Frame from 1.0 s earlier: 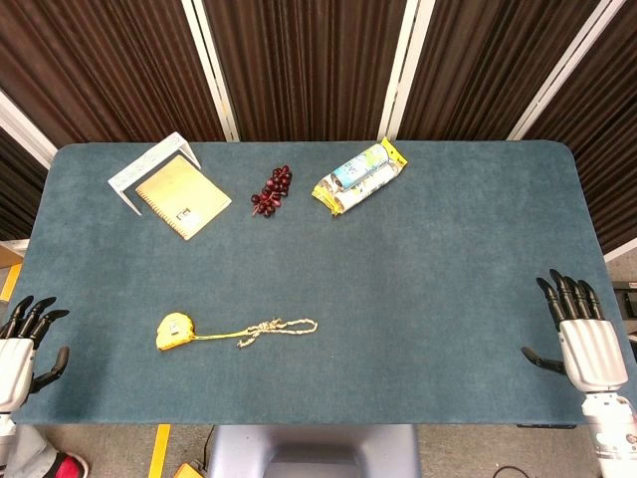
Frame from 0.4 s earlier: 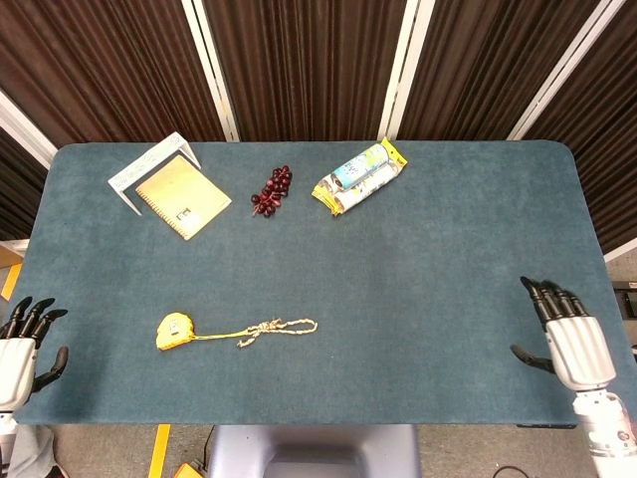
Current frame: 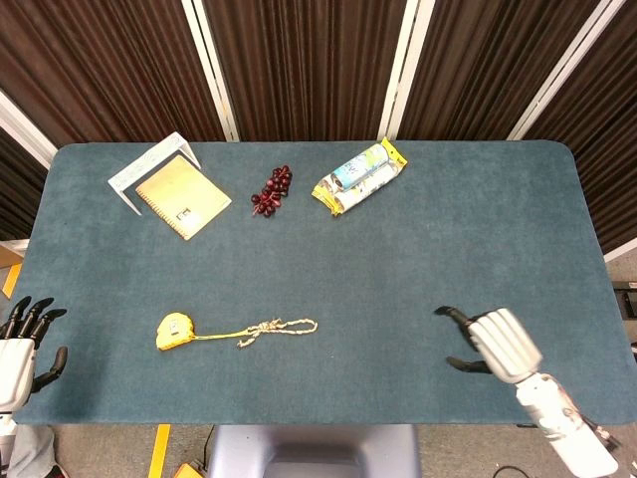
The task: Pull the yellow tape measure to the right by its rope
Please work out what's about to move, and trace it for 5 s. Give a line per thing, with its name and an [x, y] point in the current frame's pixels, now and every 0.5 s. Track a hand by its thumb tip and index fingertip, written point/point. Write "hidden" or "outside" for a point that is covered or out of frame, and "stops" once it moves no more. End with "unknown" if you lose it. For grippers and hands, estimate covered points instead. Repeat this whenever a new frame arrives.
yellow tape measure with rope: [176, 331] [176, 331] [176, 331] [176, 331] [176, 331] [176, 331] [187, 333] [251, 322] [310, 312] [381, 298] [429, 289]
left robot hand: [64, 348]/[67, 311] [63, 347]/[66, 311] [63, 348]/[67, 312] [63, 348]/[66, 312] [61, 348]/[64, 312] [59, 348]/[62, 311] [62, 349]/[66, 312] [66, 349]/[70, 313] [73, 351]/[77, 315] [77, 352]/[82, 316] [79, 353]/[85, 317]
right robot hand: [447, 360]/[435, 312] [377, 354]/[366, 330] [339, 349]/[332, 330] [324, 347]/[317, 328] [314, 342]/[309, 325] [314, 327]/[311, 319] [326, 311]/[323, 303] [386, 288]/[386, 279] [445, 274]/[447, 264] [518, 253]/[522, 243] [565, 242]/[572, 232]

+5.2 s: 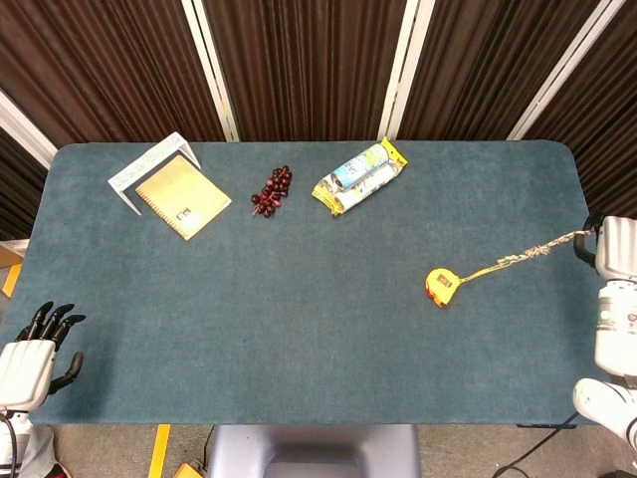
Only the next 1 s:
right robot hand: [577, 240]/[585, 230] [524, 271]/[542, 201] [489, 336]/[505, 266]

